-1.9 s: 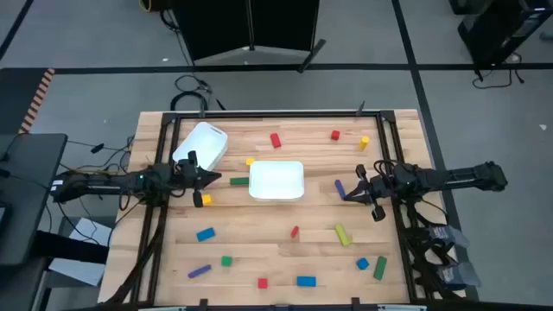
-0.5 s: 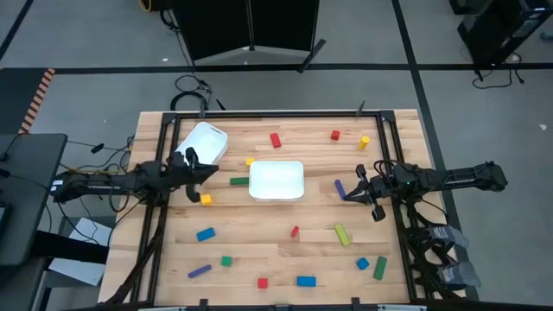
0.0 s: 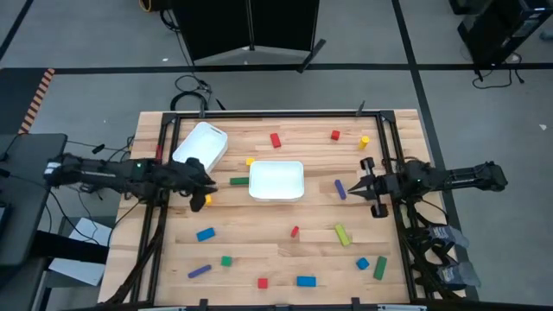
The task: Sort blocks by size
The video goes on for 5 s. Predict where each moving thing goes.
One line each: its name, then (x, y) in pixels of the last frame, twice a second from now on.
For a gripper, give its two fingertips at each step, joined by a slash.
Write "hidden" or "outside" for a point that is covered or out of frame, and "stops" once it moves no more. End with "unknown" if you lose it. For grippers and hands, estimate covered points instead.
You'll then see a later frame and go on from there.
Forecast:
yellow cube: (206, 200) hidden hidden hidden hidden (275, 180) (277, 183) (280, 188) stops
robot's left gripper: (215, 185)/(217, 192) (206, 194)/(212, 205) (204, 195)/(210, 206) (210, 199)/(217, 209) (212, 205)/(216, 210) (267, 179)/(270, 186) (282, 174)/(287, 186) (272, 168)/(279, 182) (263, 169)/(267, 184) (247, 168)/(249, 183) (240, 163)/(241, 176)
robot's right gripper: (349, 192)/(348, 190) (380, 175)/(379, 173) (374, 169)/(373, 167) (372, 164)/(372, 162) (372, 164)/(372, 162) (366, 166)/(366, 164) (333, 172)/(333, 164) (330, 184)/(334, 175) (338, 194)/(347, 185) (336, 196)/(343, 190) (314, 161)/(316, 159)

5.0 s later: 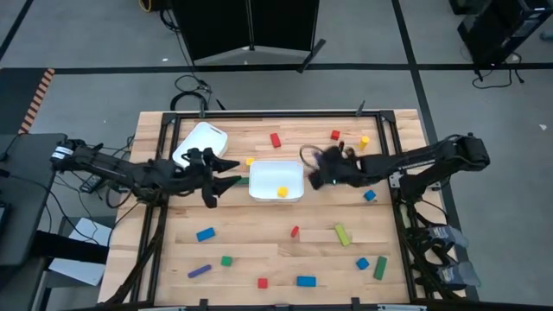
long purple block: hidden (239, 146) (205, 140) hidden hidden hidden hidden hidden hidden hidden hidden
robot's left gripper: (240, 163)/(241, 176) (209, 139)/(206, 153) (204, 139)/(199, 154) (207, 143)/(203, 158) (227, 158)/(230, 170) (232, 174)/(238, 184) (233, 175)/(236, 187) (235, 175)/(238, 187) (236, 181)/(237, 187) (232, 180)/(234, 184) (206, 148)/(210, 151)
robot's right gripper: (314, 161)/(316, 159) (235, 148)/(237, 145) (204, 143)/(206, 140) (201, 143)/(208, 132) (268, 156)/(272, 149) (301, 176)/(302, 167) (305, 191)/(305, 181) (305, 191)/(305, 181) (305, 191)/(305, 182) (305, 192)/(305, 182) (307, 182)/(309, 174)

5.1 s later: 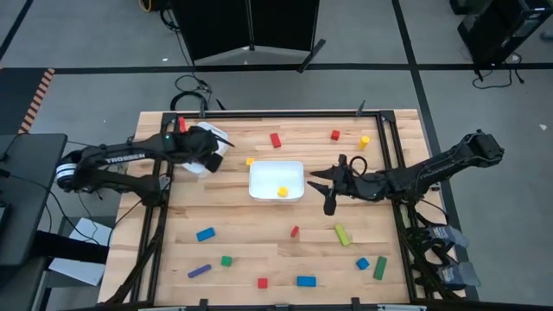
blue cube: hidden (370, 195) (370, 195) hidden hidden hidden hidden (290, 177) (280, 174) stops
robot's left gripper: (202, 148)/(206, 150) (203, 146)/(217, 155) (220, 145)/(232, 156) (224, 148)/(235, 160) (226, 151)/(236, 163) (226, 152)/(237, 164) (231, 154)/(240, 166) (229, 166)/(236, 181) (215, 197)/(220, 212) (203, 222)/(207, 238) (203, 224)/(208, 240)
robot's right gripper: (308, 182)/(311, 174) (326, 182)/(332, 174) (360, 197)/(372, 188) (363, 202)/(375, 192) (360, 204)/(371, 193) (366, 209)/(371, 203) (337, 197)/(341, 191) (278, 179)/(281, 171) (269, 180)/(274, 162) (269, 184)/(273, 168) (269, 189)/(273, 173)

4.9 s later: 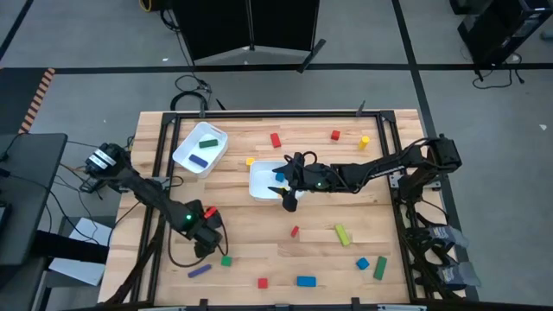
long blue block: hidden hidden (210, 170) hidden hidden hidden (213, 152) stops
robot's left gripper: (203, 223)/(207, 240) (207, 229)/(209, 235) (216, 183)/(220, 188) (200, 142)/(206, 145) (210, 137)/(223, 145) (230, 152)/(237, 165) (234, 158)/(239, 171) (234, 158)/(239, 171) (225, 152)/(229, 165) (218, 142)/(218, 156) (207, 135)/(202, 150)
robot's right gripper: (269, 188)/(273, 172) (268, 189)/(272, 172) (271, 189)/(274, 171) (276, 210)/(279, 191) (284, 224)/(285, 205) (299, 241)/(294, 223) (294, 243)/(290, 226) (292, 237)/(291, 230) (281, 227)/(281, 225) (251, 191)/(251, 188) (219, 153)/(219, 151)

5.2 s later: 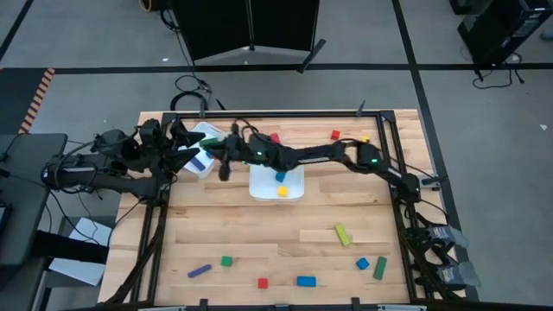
green cube: (226, 261) (226, 261) (226, 261) (226, 261) (226, 261) (226, 261) hidden hidden hidden (270, 183) (268, 180)
robot's left gripper: (205, 135)/(199, 149) (204, 136)/(197, 150) (205, 137)/(199, 152) (215, 145)/(215, 159) (228, 190)/(230, 204) (228, 242)/(224, 259) (228, 248)/(224, 272) (227, 250)/(225, 266) (232, 248)/(231, 256) (260, 197)/(261, 204) (267, 172)/(270, 189)
robot's right gripper: (204, 146)/(205, 144) (201, 133)/(202, 132) (200, 129)/(205, 121) (223, 134)/(225, 129) (291, 158)/(293, 152) (303, 169)/(305, 162) (303, 176)/(305, 169) (303, 176)/(305, 169) (303, 175)/(306, 167) (303, 179)/(305, 171) (301, 191)/(303, 184)

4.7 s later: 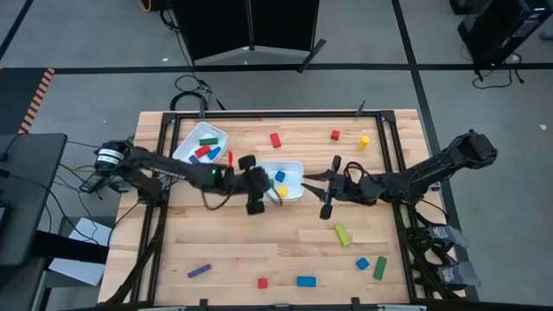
green cube: (270, 183) (267, 177) (264, 173) stops
long lime green block: (343, 235) (343, 235) (343, 235) hidden hidden hidden (249, 183) (210, 159) (205, 164) stops
robot's left gripper: (267, 180)/(269, 188) (266, 177)/(269, 195) (258, 197)/(258, 213) (239, 189)/(241, 206) (217, 174)/(219, 191) (206, 161)/(207, 177) (194, 147)/(196, 163) (193, 146)/(195, 162) (194, 147)/(196, 163) (204, 163)/(206, 178) (225, 227)/(223, 243)
robot's right gripper: (301, 185)/(303, 177) (303, 195)/(305, 188) (325, 218)/(327, 209) (336, 237)/(344, 226) (338, 237)/(343, 231) (311, 229)/(314, 224) (241, 182)/(243, 176) (199, 147)/(201, 142) (198, 141)/(204, 131) (219, 154)/(222, 146) (279, 170)/(282, 161)

